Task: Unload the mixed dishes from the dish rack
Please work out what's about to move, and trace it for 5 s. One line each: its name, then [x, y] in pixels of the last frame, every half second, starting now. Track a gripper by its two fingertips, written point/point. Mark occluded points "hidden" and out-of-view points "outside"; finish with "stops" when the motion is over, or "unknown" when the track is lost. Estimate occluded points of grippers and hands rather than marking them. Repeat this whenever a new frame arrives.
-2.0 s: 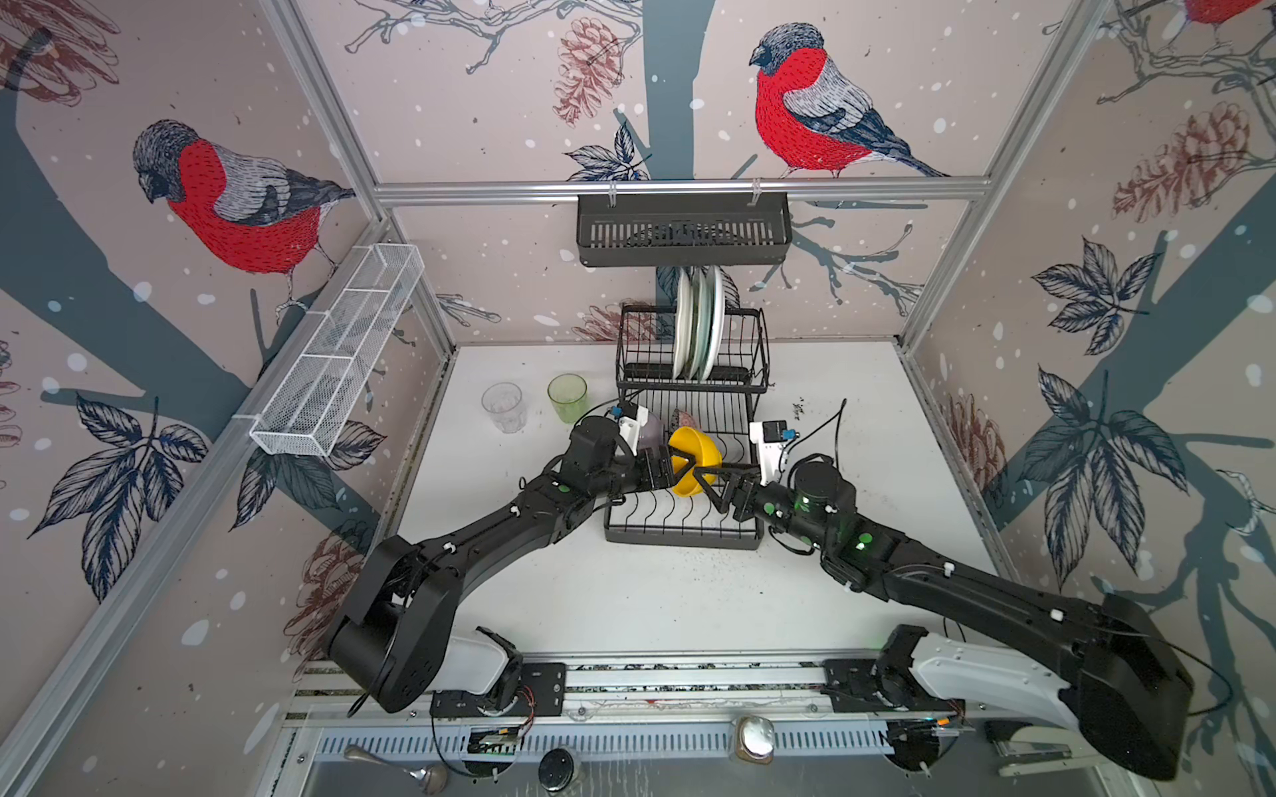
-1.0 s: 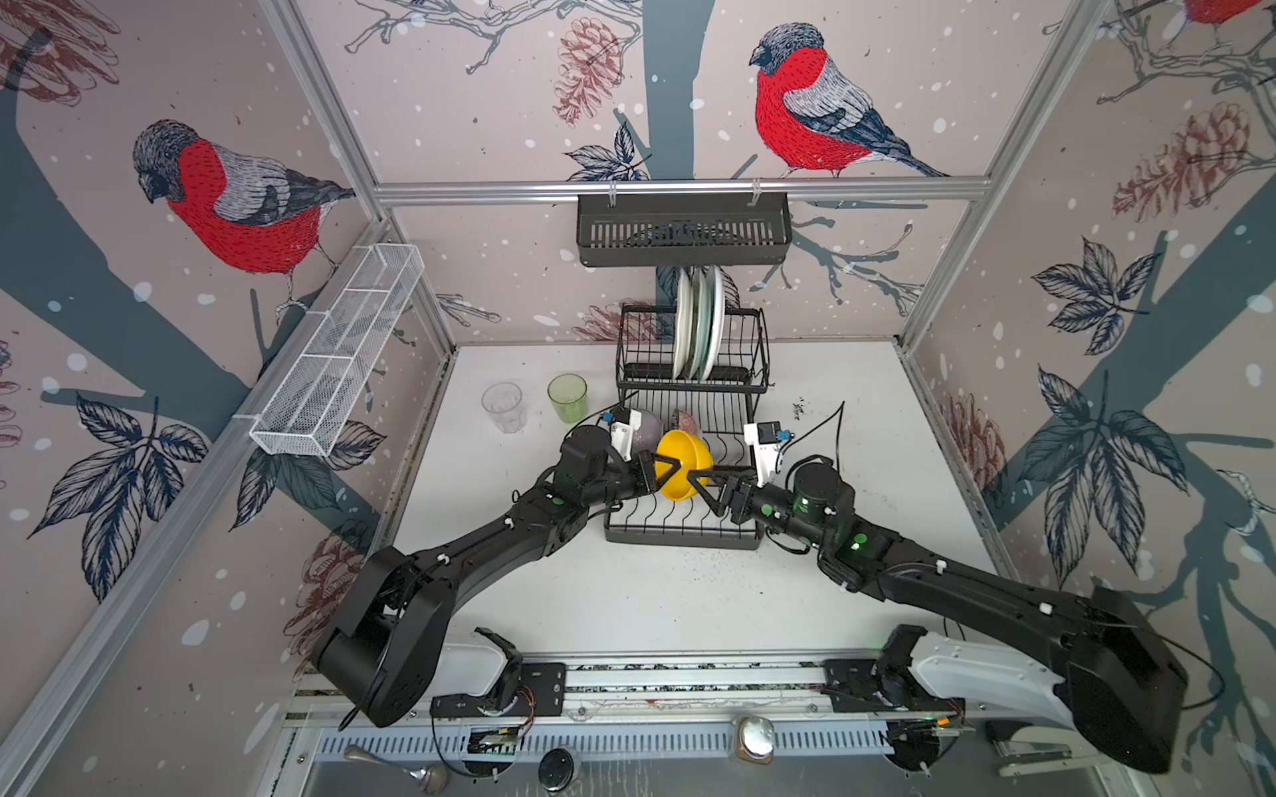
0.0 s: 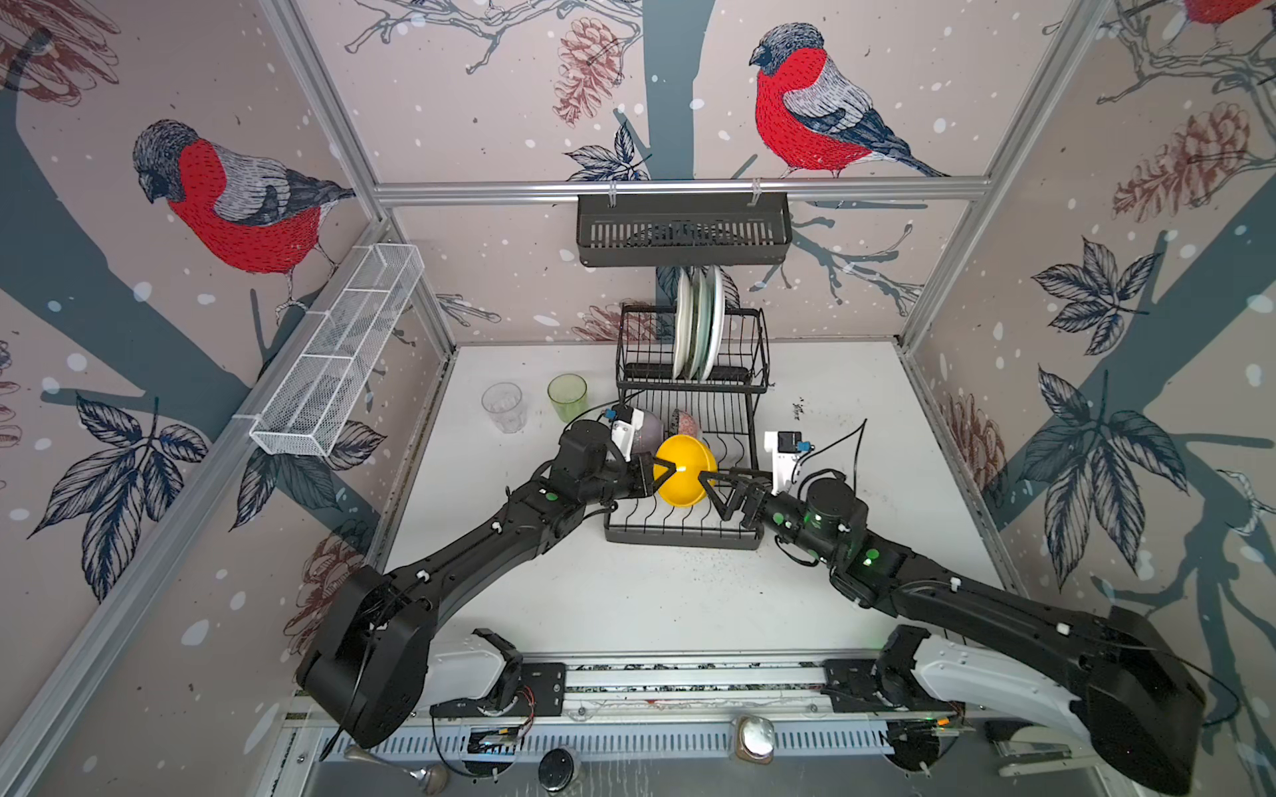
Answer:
yellow bowl: [684, 468] [670, 472] [626, 456] [557, 453] [520, 462] [516, 467] stops
left gripper: [674, 464]/[672, 470] [658, 468]/[656, 474] [612, 456]/[610, 462] [546, 459]/[549, 467] [514, 466]/[518, 474] [512, 464]/[518, 475] [519, 447]/[533, 471] [532, 445]/[546, 472] [549, 433]/[561, 457] [555, 441]/[566, 463] [557, 445]/[569, 465]
right gripper: [702, 472]/[704, 484] [716, 472]/[720, 490] [730, 472]/[736, 492] [724, 471]/[731, 492] [724, 476]/[732, 495] [725, 482]/[733, 499] [722, 488]/[730, 502] [708, 484]/[716, 501] [680, 471]/[690, 493] [669, 465]/[677, 487] [666, 453]/[672, 475]

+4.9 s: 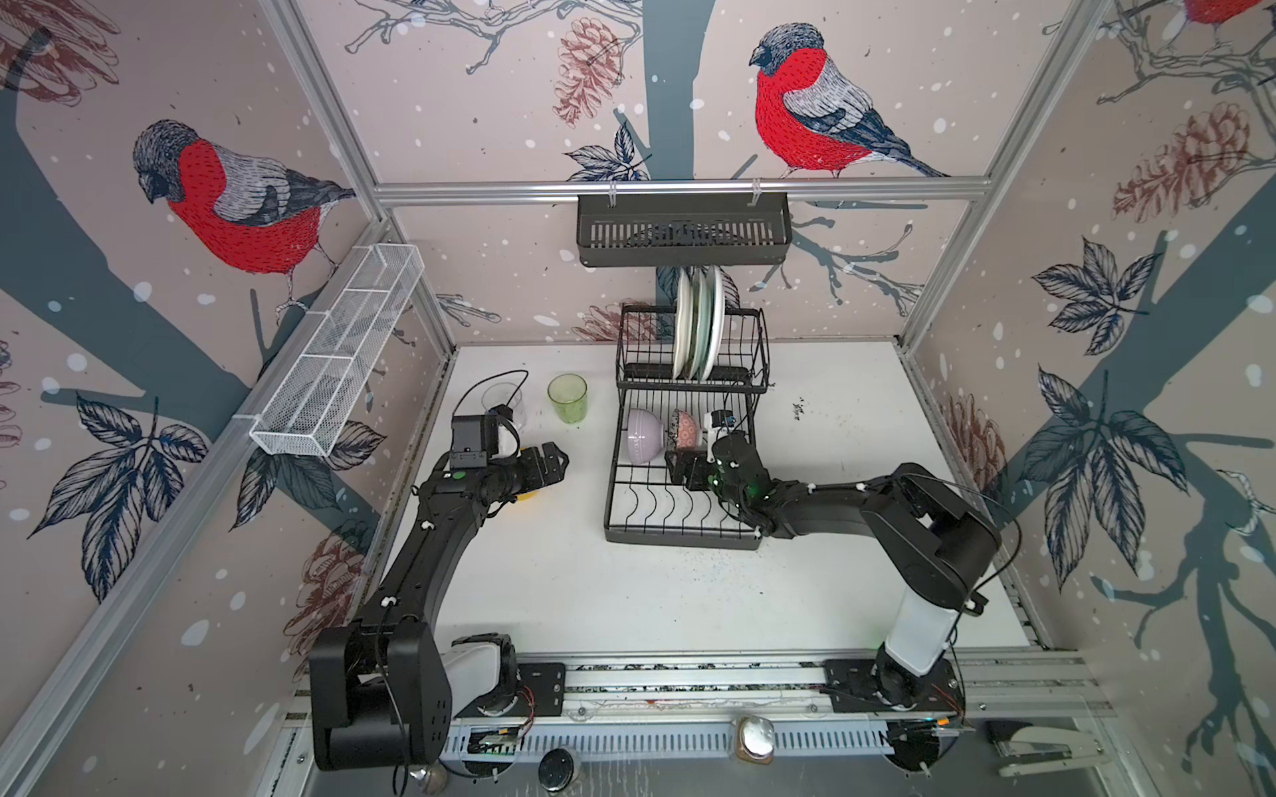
patterned bowl with pink outside: [682, 436] [683, 436] [686, 434] [684, 431] [696, 429] [706, 437] [716, 449] [715, 460] [698, 471] [688, 475] [680, 478]
left gripper: [556, 444]/[568, 464] [558, 446]/[570, 466] [558, 446]/[570, 466] [560, 446]/[572, 466] [560, 446]/[572, 466] [567, 448]/[577, 468] [599, 453]/[604, 472] [634, 459]/[635, 476] [669, 467]/[668, 481] stops
right gripper: [666, 454]/[672, 476] [669, 449]/[674, 468] [672, 444]/[676, 462] [670, 441]/[674, 457] [682, 440]/[684, 451] [691, 451]/[693, 459] [705, 465]/[706, 473] [710, 478]/[710, 486] [699, 489]/[699, 495] [690, 492]/[690, 498] [682, 494]/[682, 500]

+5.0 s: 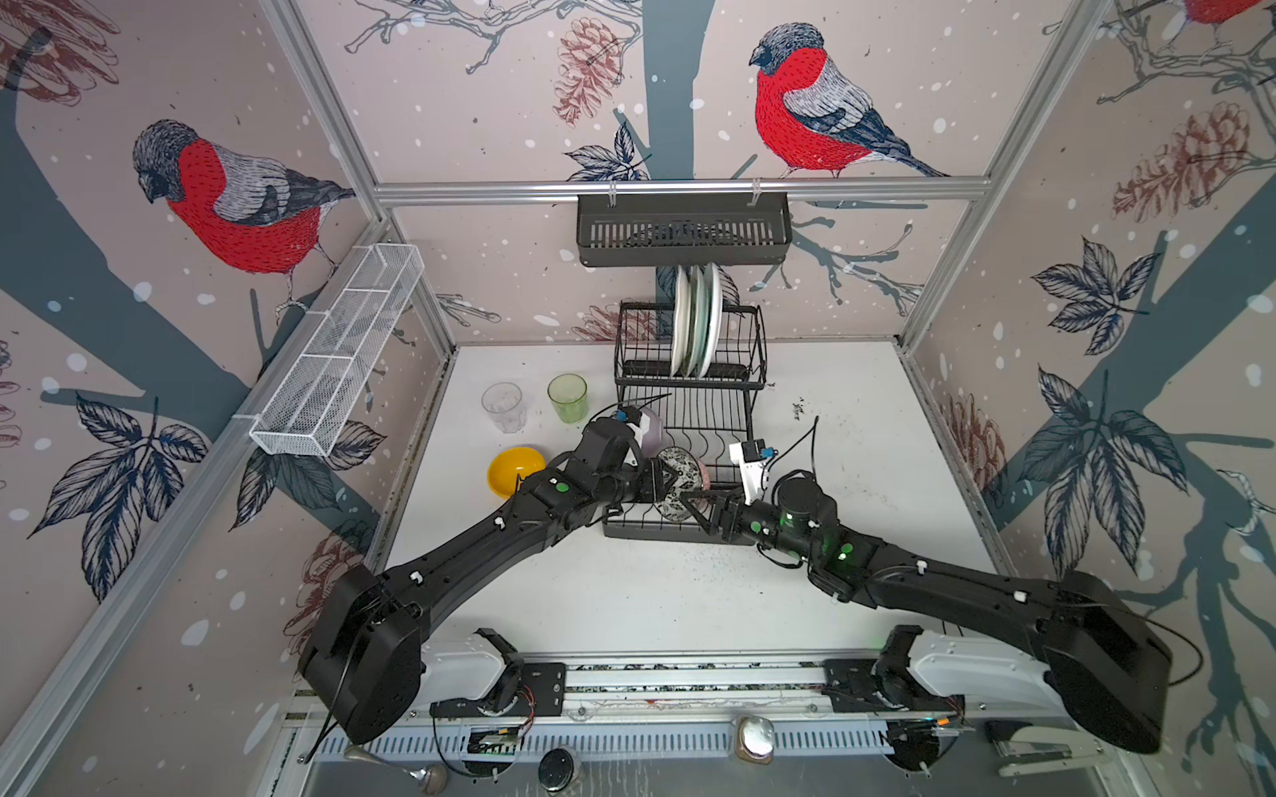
patterned bowl with pink outside: [680, 478] [678, 478] [690, 480] [665, 474] [608, 458] [565, 452] [526, 449] [518, 460] stops
left gripper: [676, 470]/[672, 484] [662, 474]/[660, 486] [665, 476]/[663, 486] [640, 475]/[640, 483] [588, 465]/[588, 473] [547, 459]/[548, 467] [511, 455]/[513, 463] [508, 460]/[510, 468] [508, 464]/[512, 472] [512, 443]/[520, 464] [533, 437]/[544, 464]
right gripper: [682, 494]/[682, 500] [682, 486]/[682, 492] [682, 489]/[683, 497] [691, 484]/[697, 500] [702, 481]/[709, 499] [715, 483]/[722, 501] [728, 486]/[736, 504] [736, 492]/[744, 510] [732, 494]/[740, 510] [729, 490]/[737, 507] [707, 477]/[716, 497]

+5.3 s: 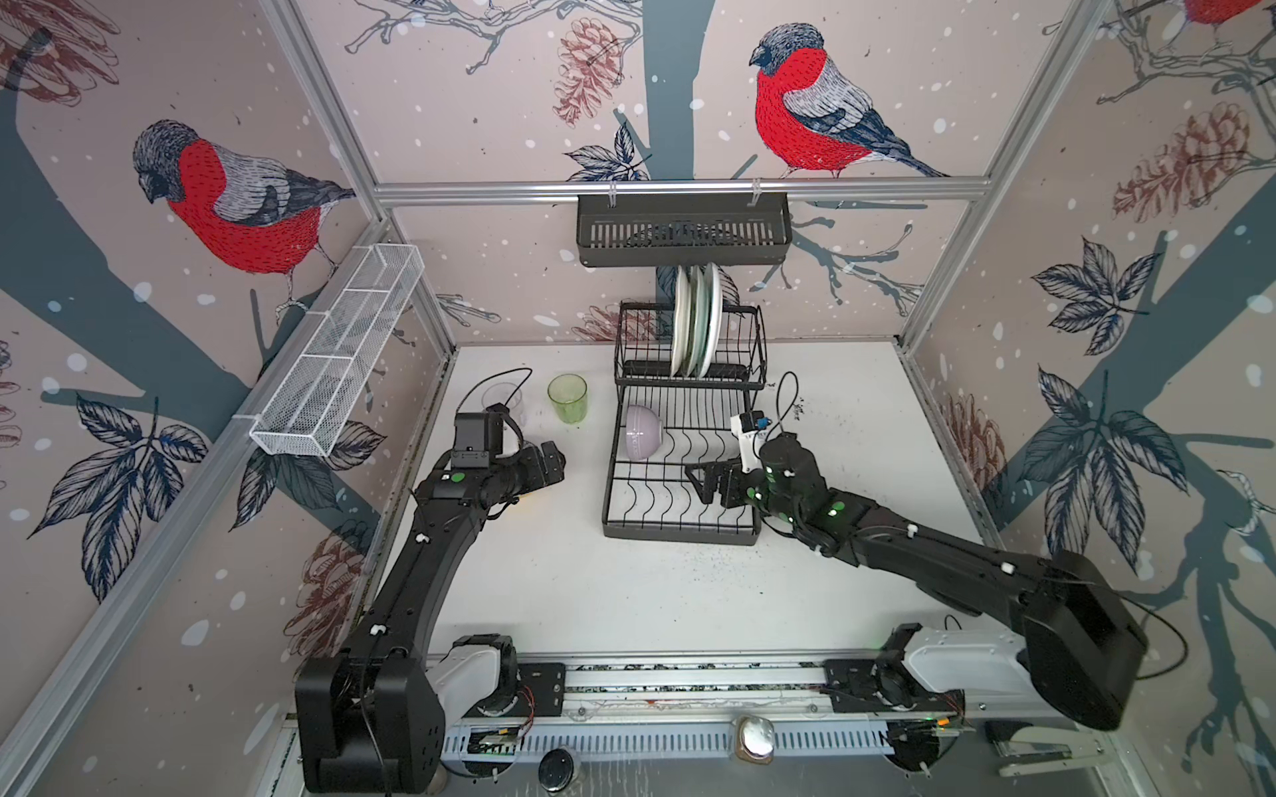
lavender bowl: [640, 430] [640, 430] [640, 430] [640, 430] [641, 430] [641, 430] [643, 430] [651, 429] [667, 434] [685, 448] [696, 459]
left gripper: [552, 442]/[564, 468] [564, 452]/[574, 474] [570, 456]/[578, 476] [570, 456]/[578, 476] [571, 457]/[579, 476] [572, 458]/[580, 476] [572, 458]/[580, 476] [574, 458]/[582, 476] [585, 460]/[591, 479] [615, 462]/[616, 481] [649, 463]/[648, 479]
right gripper: [686, 466]/[696, 488] [654, 442]/[662, 466] [624, 440]/[632, 464] [620, 438]/[626, 460] [622, 438]/[627, 456] [624, 437]/[629, 452] [627, 437]/[631, 449] [633, 442]/[636, 453] [648, 451]/[650, 460] [668, 463]/[670, 471] [686, 470]/[688, 477]

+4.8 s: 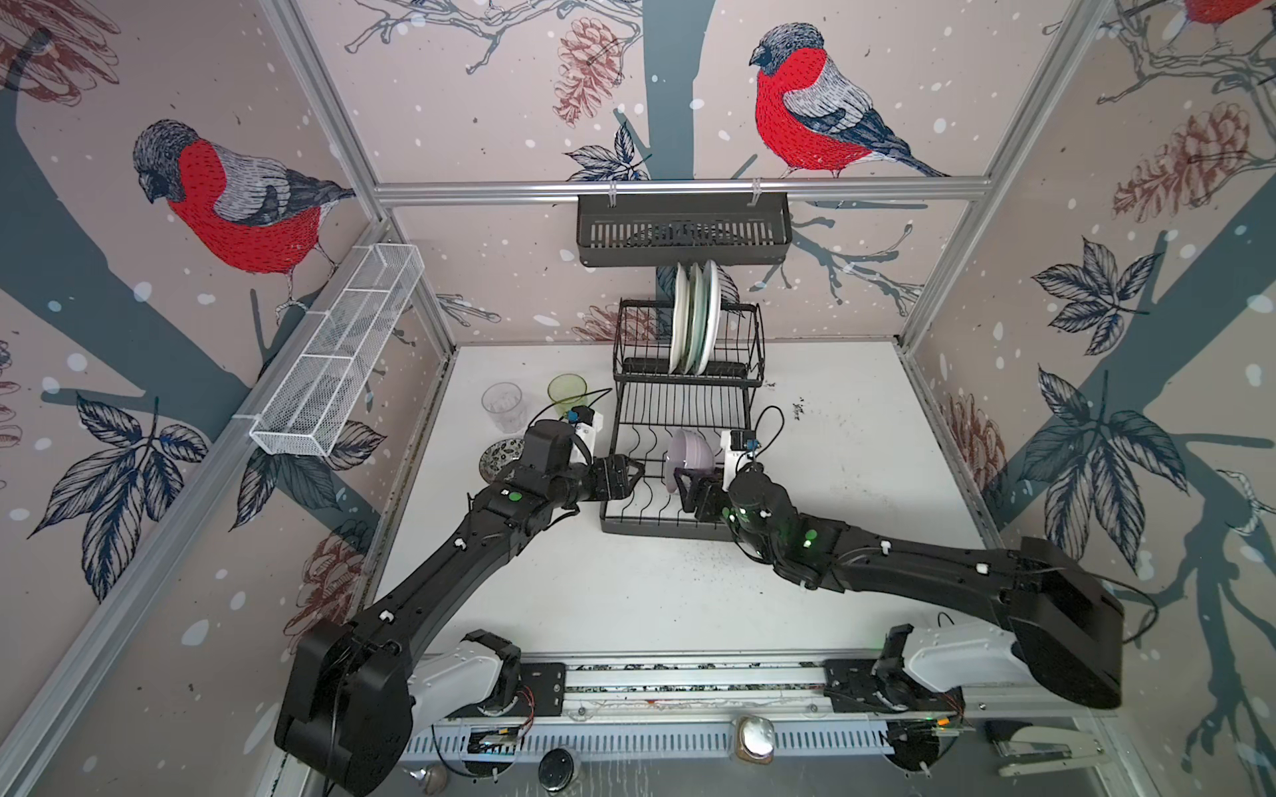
lavender bowl: [690, 458] [704, 460] [713, 462] [712, 462] [706, 462] [704, 467] [663, 458] [607, 444] [554, 444] [524, 457] [516, 463]
left gripper: [638, 462]/[638, 480] [662, 464]/[660, 478] [684, 466]/[681, 478] [692, 466]/[691, 477] [692, 465]/[691, 472] [690, 466]/[688, 472] [648, 459]/[647, 465] [591, 448]/[592, 456] [543, 449]/[546, 457] [517, 459]/[521, 467] [511, 458]/[516, 469]
right gripper: [676, 470]/[678, 478] [698, 470]/[700, 476] [710, 472]/[712, 478] [710, 472]/[712, 478] [705, 474]/[706, 480] [702, 474]/[704, 482] [713, 474]/[717, 488] [728, 474]/[735, 495] [742, 475]/[750, 501] [752, 475]/[760, 502] [756, 472]/[764, 500]

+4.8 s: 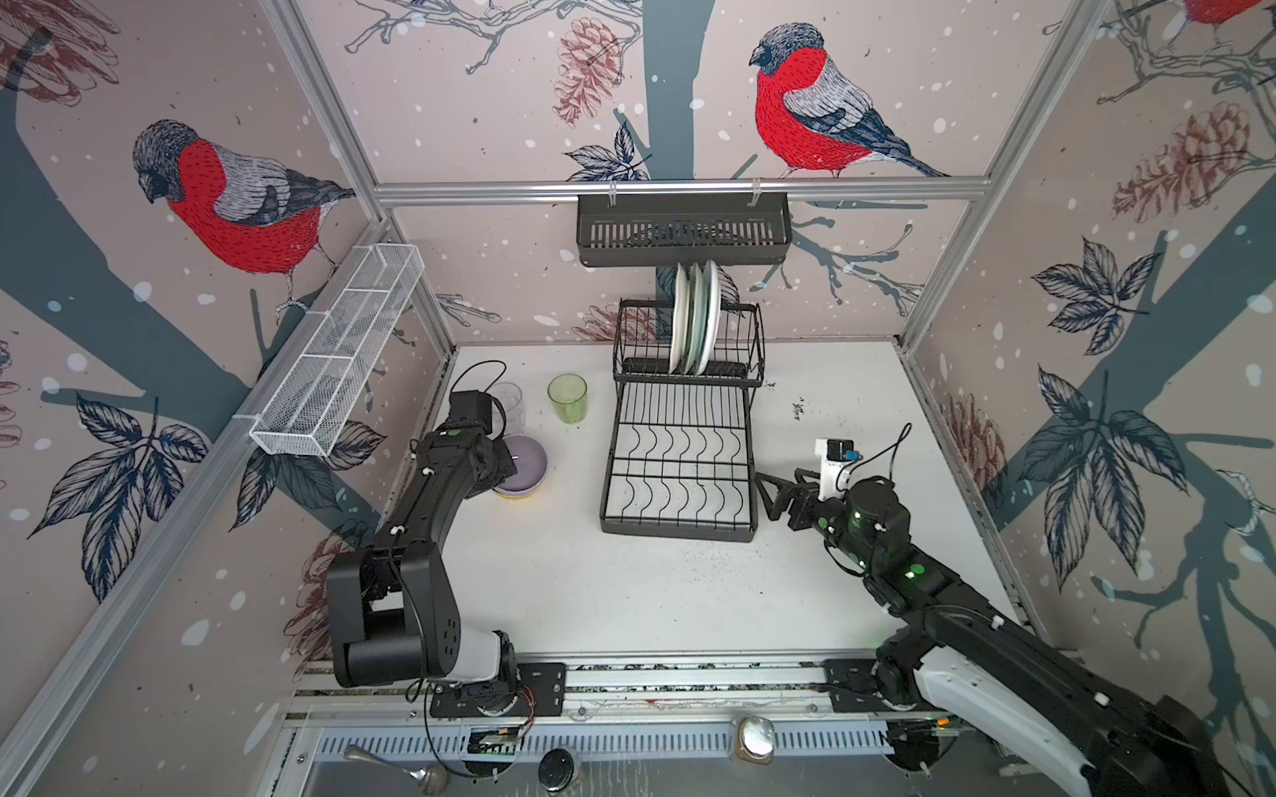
left gripper: [510, 464]/[514, 472] [512, 444]/[519, 464] [520, 422]/[529, 448] [570, 422]/[575, 447] [623, 422]/[624, 446] [644, 391]/[644, 416] [669, 347]/[667, 373] [681, 321]/[684, 344] [680, 317]/[689, 333] stops

